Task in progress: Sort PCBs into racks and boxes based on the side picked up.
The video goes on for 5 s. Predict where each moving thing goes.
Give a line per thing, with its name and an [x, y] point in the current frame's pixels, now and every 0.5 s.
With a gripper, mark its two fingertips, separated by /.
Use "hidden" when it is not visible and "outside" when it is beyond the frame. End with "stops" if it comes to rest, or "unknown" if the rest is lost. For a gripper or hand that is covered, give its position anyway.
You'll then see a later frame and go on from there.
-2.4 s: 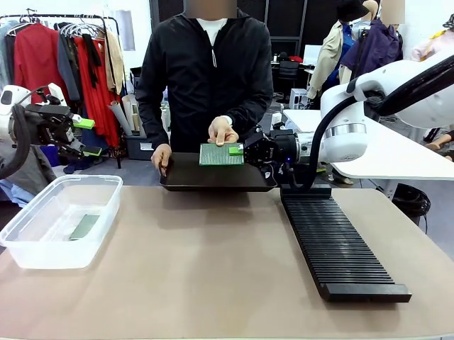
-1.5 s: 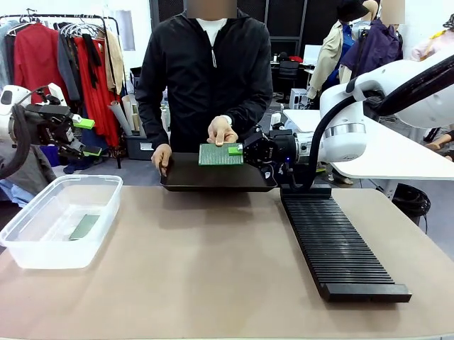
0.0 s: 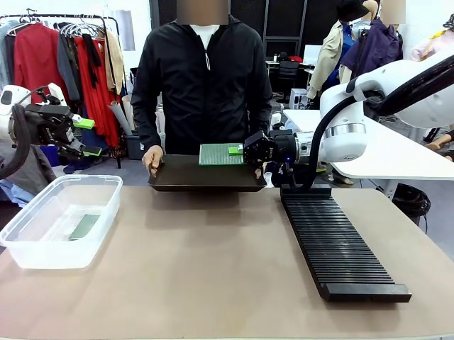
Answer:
green circuit board: [221, 154] [228, 154] [255, 151] [284, 161] [307, 170] [320, 180] [323, 192] [323, 199] [323, 201] stops
robot's right gripper: [231, 151]/[231, 150] [236, 149]/[236, 149] [264, 148]/[264, 147] [292, 158]/[292, 158] [318, 166]/[318, 166] [329, 177]/[329, 177] [332, 190]/[333, 190] [332, 199]/[332, 199] stops

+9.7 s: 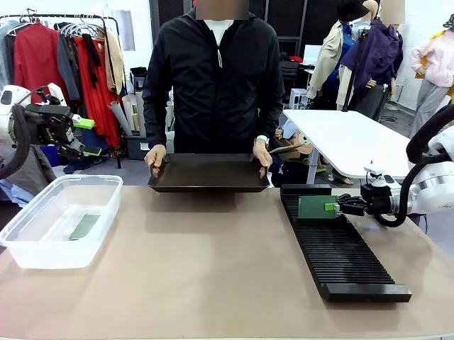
robot's right gripper: [326, 206]/[326, 206] [326, 207]/[328, 210] [327, 202]/[333, 209] [329, 198]/[337, 206] [329, 199]/[337, 208] [329, 199]/[337, 208] [329, 199]/[337, 208] [330, 195]/[338, 204] [335, 173]/[343, 178] [334, 169]/[344, 166] [338, 176]/[345, 164]

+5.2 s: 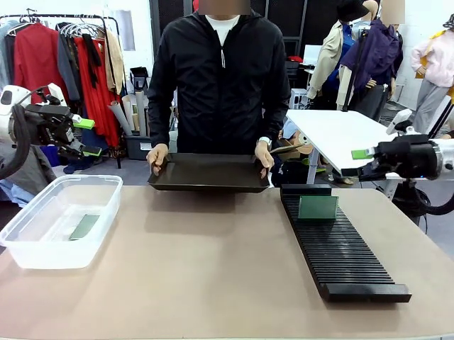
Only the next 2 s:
robot's right gripper: [342, 174]/[351, 156] [356, 156]/[372, 127] [353, 157]/[365, 130] [352, 160]/[362, 134] [352, 160]/[362, 134]

